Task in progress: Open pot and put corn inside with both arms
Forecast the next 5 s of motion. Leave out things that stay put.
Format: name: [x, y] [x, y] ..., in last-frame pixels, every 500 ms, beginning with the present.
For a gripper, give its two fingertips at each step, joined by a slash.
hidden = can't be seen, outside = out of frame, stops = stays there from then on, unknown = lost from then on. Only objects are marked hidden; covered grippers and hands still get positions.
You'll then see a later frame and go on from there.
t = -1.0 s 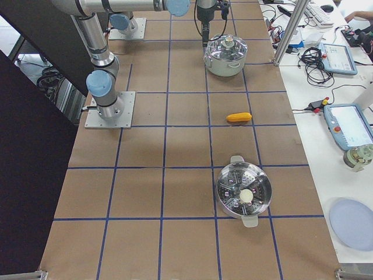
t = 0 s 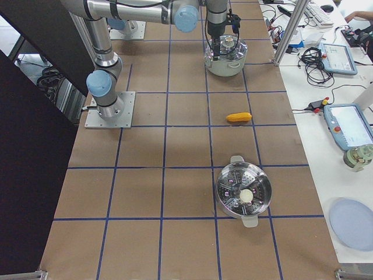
yellow corn cob: [239, 117] [239, 117] [238, 113] [237, 108] [235, 101] [233, 81] [230, 62] [229, 52] [229, 53] stops
glass pot lid: [227, 47] [227, 47] [227, 46] [227, 45] [228, 44] [225, 37] [222, 31] [221, 28] stops
left gripper: [216, 60]/[216, 55] [233, 99]/[232, 94] [237, 107]/[236, 101] [237, 107]/[237, 102] [237, 105]/[237, 100] [234, 86]/[234, 81] [231, 66]/[231, 61] [226, 54]/[226, 49] [219, 51]/[219, 47] [212, 49]/[212, 44] [205, 46]/[205, 42]
right gripper: outside [231, 33]/[230, 29] [231, 35]/[230, 31] [231, 38]/[230, 34] [230, 39]/[229, 36] [227, 34]/[226, 30] [224, 28]/[223, 24] [222, 24]/[221, 21] outside outside outside

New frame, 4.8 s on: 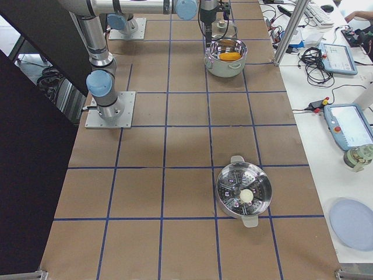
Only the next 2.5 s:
left gripper: [208, 47]/[208, 43] [202, 45]/[202, 41] stops

